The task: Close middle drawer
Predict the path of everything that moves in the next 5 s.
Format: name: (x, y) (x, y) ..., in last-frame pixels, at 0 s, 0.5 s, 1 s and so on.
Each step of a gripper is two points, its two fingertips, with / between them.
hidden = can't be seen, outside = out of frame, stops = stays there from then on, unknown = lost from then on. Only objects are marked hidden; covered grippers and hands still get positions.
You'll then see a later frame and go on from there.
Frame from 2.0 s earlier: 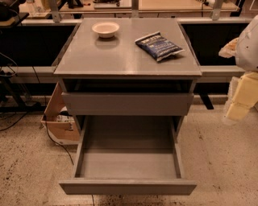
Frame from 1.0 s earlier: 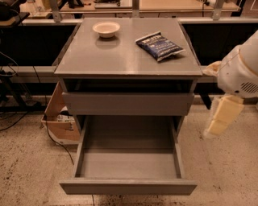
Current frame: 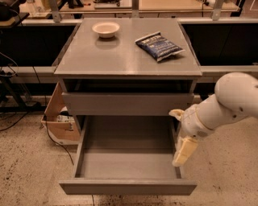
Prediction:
grey middle drawer: (128, 155) (128, 155) (128, 155) (128, 155) (128, 155) (128, 155) (128, 155) (128, 154) (128, 148) (128, 142) (128, 141)
robot gripper: (170, 113)/(175, 165) (163, 121)/(168, 170) (161, 128)/(165, 176) (156, 136)/(159, 183) (150, 142)/(154, 188) (147, 145)/(151, 189) (145, 146)/(149, 189) (142, 153)/(147, 188) (142, 158)/(144, 177) (141, 157)/(141, 167) (137, 147)/(138, 166)

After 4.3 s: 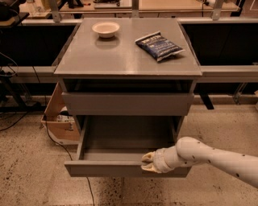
grey middle drawer: (128, 142) (128, 141) (128, 141) (128, 140) (128, 140) (128, 140) (128, 140) (128, 140) (128, 140) (128, 139) (128, 135)
robot gripper: (142, 160)/(142, 167) (138, 150)/(139, 166) (135, 141)/(136, 166) (135, 137)/(137, 165) (141, 147)/(142, 160) (152, 159)/(152, 162) (157, 163)/(157, 167) (156, 165)/(156, 168) (157, 166)/(157, 169) (157, 165)/(157, 168) (150, 161)/(150, 163)

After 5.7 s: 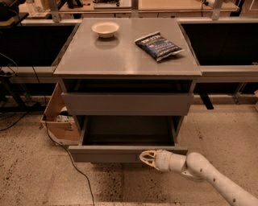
grey middle drawer: (128, 131) (128, 129) (128, 126) (128, 124) (128, 120) (129, 117) (129, 115) stops
robot gripper: (140, 155)/(140, 158) (135, 152)/(135, 155) (129, 149)/(129, 151) (124, 146)/(124, 148) (120, 142)/(120, 144) (116, 137)/(116, 140) (113, 134)/(113, 136) (119, 138)/(119, 140) (131, 146)/(131, 148) (145, 145)/(145, 147) (158, 143)/(158, 146)

